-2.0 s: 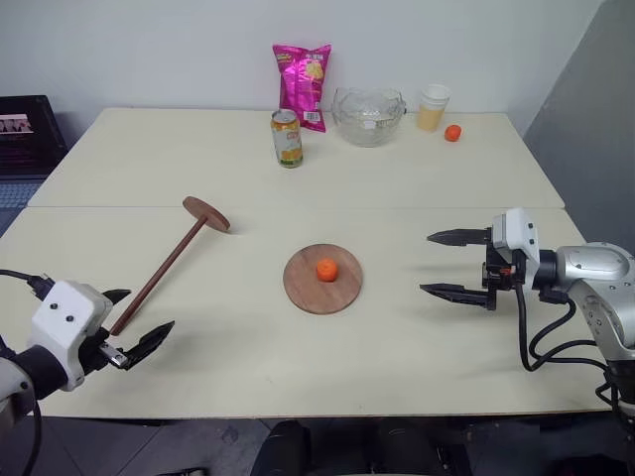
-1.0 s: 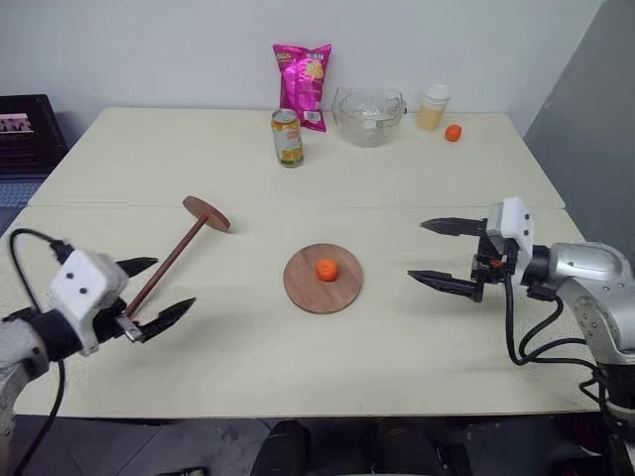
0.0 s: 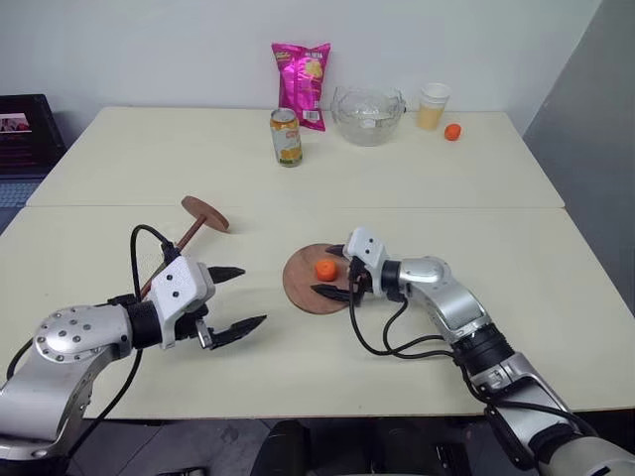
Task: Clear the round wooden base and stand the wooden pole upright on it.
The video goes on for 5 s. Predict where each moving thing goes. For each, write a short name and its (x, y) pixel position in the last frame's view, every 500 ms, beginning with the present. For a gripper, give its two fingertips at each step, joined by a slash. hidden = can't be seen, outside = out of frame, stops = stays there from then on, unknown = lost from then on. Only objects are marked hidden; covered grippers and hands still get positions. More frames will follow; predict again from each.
small orange fruit: (326, 270) (349, 257) (411, 243) (480, 249) stops
left gripper: (246, 271)/(267, 315) (264, 263)/(286, 308) (309, 242)/(330, 288) (358, 222)/(377, 270) (269, 218)/(295, 258) (180, 213)/(212, 247) (158, 220)/(189, 250) (162, 228)/(192, 257) (166, 238)/(195, 267) (173, 248)/(188, 265) (174, 249)/(183, 257)
right gripper: (324, 250)/(310, 287) (347, 246)/(340, 265) (409, 235)/(400, 248) (477, 242)/(466, 253) (428, 242)/(417, 272) (378, 242)/(367, 292) (344, 256)/(338, 313) (334, 260)/(329, 318) (325, 263)/(321, 322) stops

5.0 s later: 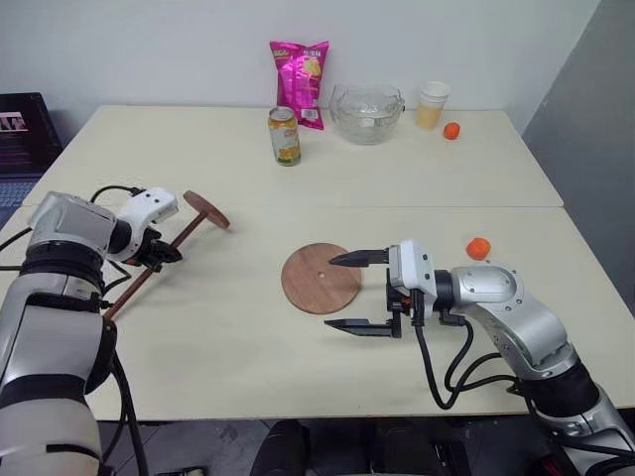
wooden pole with round top: (172, 248) (234, 145) (288, 170) (321, 184) (323, 185) (324, 187) (328, 188) (320, 193) (324, 197) (316, 199) (322, 196)
left gripper: (174, 249)/(183, 257) (243, 164)/(251, 170) (297, 189)/(305, 195) (330, 201)/(338, 207) (333, 199)/(342, 205) (334, 200)/(342, 206) (338, 202)/(346, 208) (332, 208)/(340, 214) (335, 210)/(342, 217) (328, 225)/(338, 234) (309, 238)/(334, 265)
right gripper: (328, 262)/(323, 322) (365, 248)/(357, 305) (391, 240)/(372, 289) (394, 253)/(372, 297) (389, 263)/(370, 309) (388, 266)/(370, 313) (389, 268)/(371, 314) (388, 269)/(371, 315) (389, 268)/(370, 313) (384, 264)/(365, 310) (389, 260)/(368, 306)

